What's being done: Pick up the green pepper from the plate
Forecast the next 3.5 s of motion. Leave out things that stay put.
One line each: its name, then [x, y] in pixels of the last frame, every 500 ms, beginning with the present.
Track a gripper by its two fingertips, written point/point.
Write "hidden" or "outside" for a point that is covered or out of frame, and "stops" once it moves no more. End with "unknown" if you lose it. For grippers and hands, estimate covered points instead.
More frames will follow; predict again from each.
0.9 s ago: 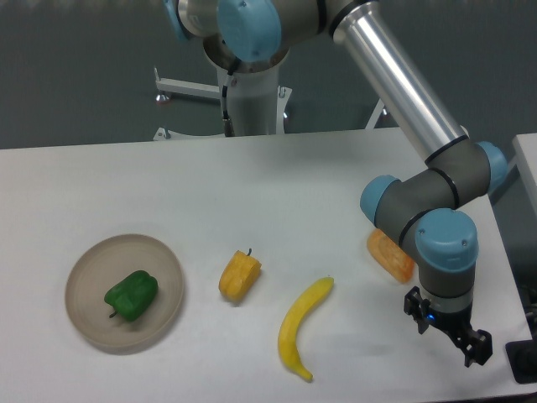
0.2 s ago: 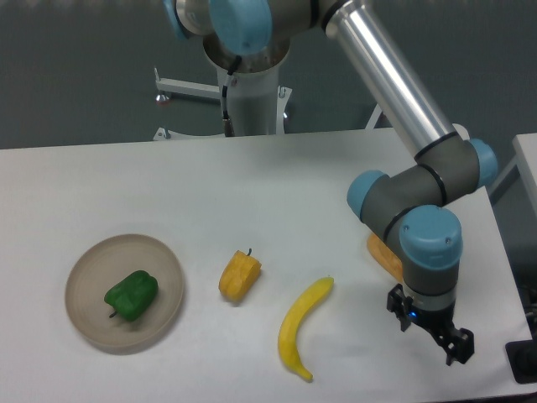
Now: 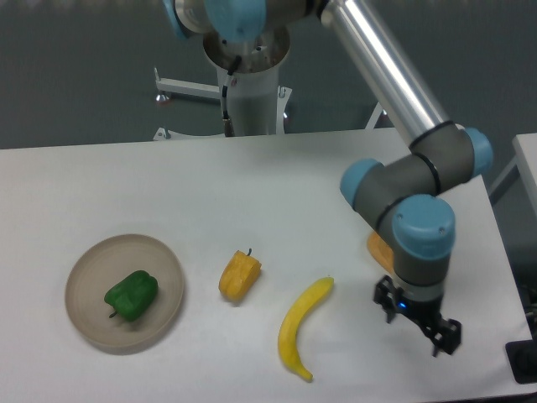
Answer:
green pepper: [132, 296] [132, 296] [132, 296] [132, 296] [132, 296] [132, 296] [129, 297] [148, 295]
gripper: [439, 350]/[396, 319] [333, 311]/[286, 288] [228, 285]/[183, 266] [172, 289]/[130, 268] [159, 293]/[120, 270] [153, 297]/[115, 274] [142, 297]/[124, 286] [147, 296]/[133, 288]

